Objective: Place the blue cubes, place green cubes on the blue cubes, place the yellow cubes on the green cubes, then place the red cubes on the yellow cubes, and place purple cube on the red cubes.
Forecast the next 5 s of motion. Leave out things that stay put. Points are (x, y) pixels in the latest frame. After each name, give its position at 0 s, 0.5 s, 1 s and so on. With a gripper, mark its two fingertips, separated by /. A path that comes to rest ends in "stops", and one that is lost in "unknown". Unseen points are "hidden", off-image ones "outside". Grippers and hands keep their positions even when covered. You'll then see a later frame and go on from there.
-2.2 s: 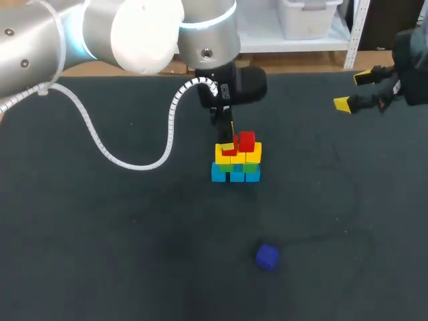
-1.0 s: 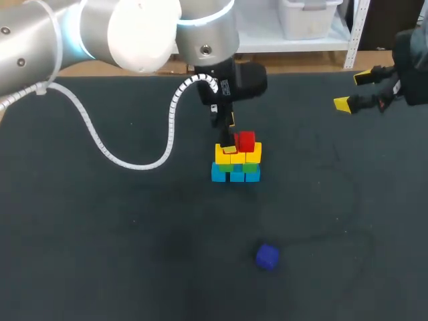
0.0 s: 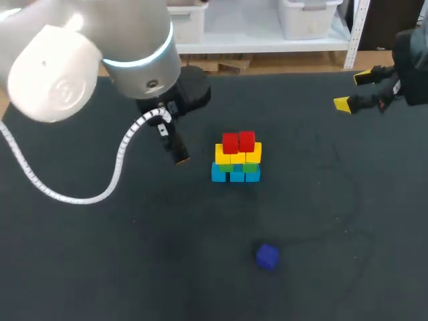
robot's left gripper: (166, 121)/(180, 157) (140, 113)/(161, 148) (134, 96)/(156, 131) (130, 78)/(154, 111) (129, 77)/(153, 112) (130, 77)/(154, 111) (125, 83)/(157, 110) (115, 75)/(149, 100) stops
robot's right gripper: (337, 104)/(356, 81) (337, 104)/(356, 81) (337, 104)/(356, 81) (337, 104)/(356, 81) (337, 104)/(356, 81) (337, 104)/(356, 81) (337, 104)/(356, 81) (337, 104)/(356, 81) (337, 104)/(356, 81) (333, 116)/(349, 93) (322, 164)/(326, 130)

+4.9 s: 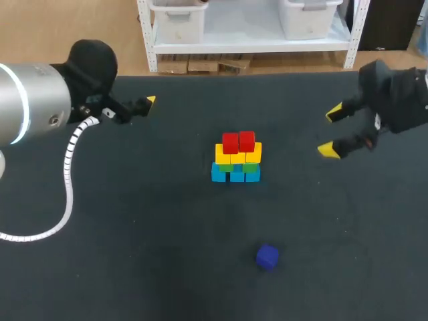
purple cube: (267, 257) (267, 257) (267, 257) (267, 257) (267, 257) (268, 257) (270, 256) (278, 234) (275, 161) (257, 136) (242, 117)
robot's right gripper: (322, 151)/(330, 120) (313, 213)/(301, 173) (291, 246)/(263, 209) (288, 262)/(257, 228) (288, 273)/(255, 240) (282, 274)/(254, 247) (274, 266)/(263, 254) (284, 247)/(276, 233) (278, 175)/(272, 162) (247, 141)/(243, 129) (243, 124)/(242, 114)

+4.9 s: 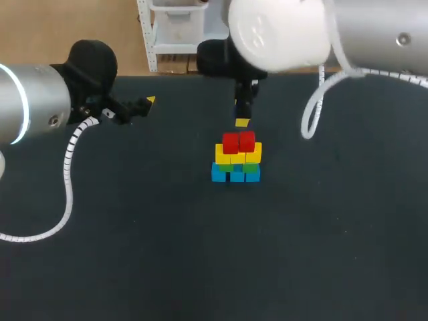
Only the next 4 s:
purple cube: (243, 116) (240, 122) (240, 127) (240, 130) stops
robot's right gripper: (241, 125)/(240, 114) (240, 130)/(239, 121) (239, 136)/(239, 128) (239, 138)/(238, 130) (239, 143)/(237, 127) (239, 139)/(237, 121) (240, 138)/(238, 128) (238, 135)/(233, 107) (262, 119)/(260, 90)

